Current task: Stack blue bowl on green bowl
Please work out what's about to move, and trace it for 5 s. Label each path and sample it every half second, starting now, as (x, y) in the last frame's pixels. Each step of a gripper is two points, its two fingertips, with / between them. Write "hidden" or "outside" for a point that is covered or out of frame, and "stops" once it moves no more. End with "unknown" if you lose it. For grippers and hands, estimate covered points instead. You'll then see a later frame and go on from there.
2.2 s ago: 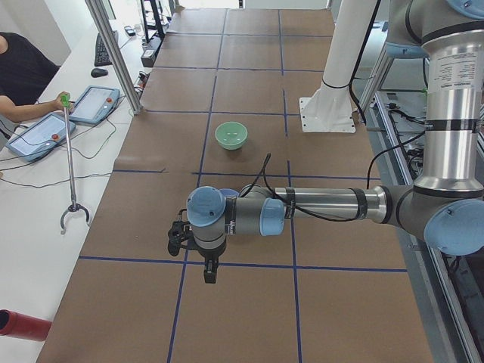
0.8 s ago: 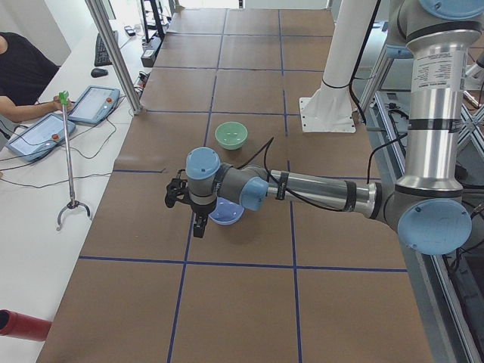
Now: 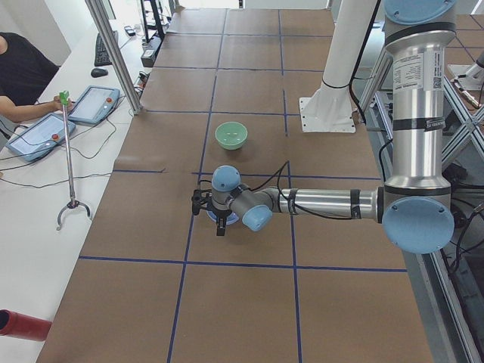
blue bowl: (225, 207) (225, 207) (225, 206) (224, 198) (221, 170) (217, 143) (221, 130) (227, 121) (229, 125) stops
robot gripper: (220, 235)/(222, 227) (223, 236)/(224, 227) (225, 233)/(225, 226) (224, 220)/(225, 216) (221, 190)/(221, 186) (218, 159)/(218, 156) (222, 145)/(222, 142) (229, 136)/(229, 133) (233, 137)/(233, 134) stops

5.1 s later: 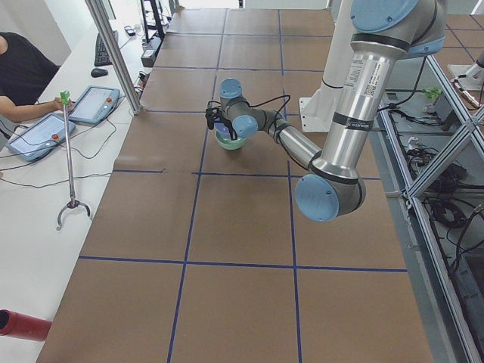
robot gripper: (234, 140)/(234, 136) (232, 140)/(232, 136) (230, 141)/(230, 135) (217, 144)/(218, 138) (191, 163)/(193, 157) (179, 207)/(182, 201) (186, 248)/(188, 242) (203, 267)/(205, 262) (210, 276)/(211, 270) stops

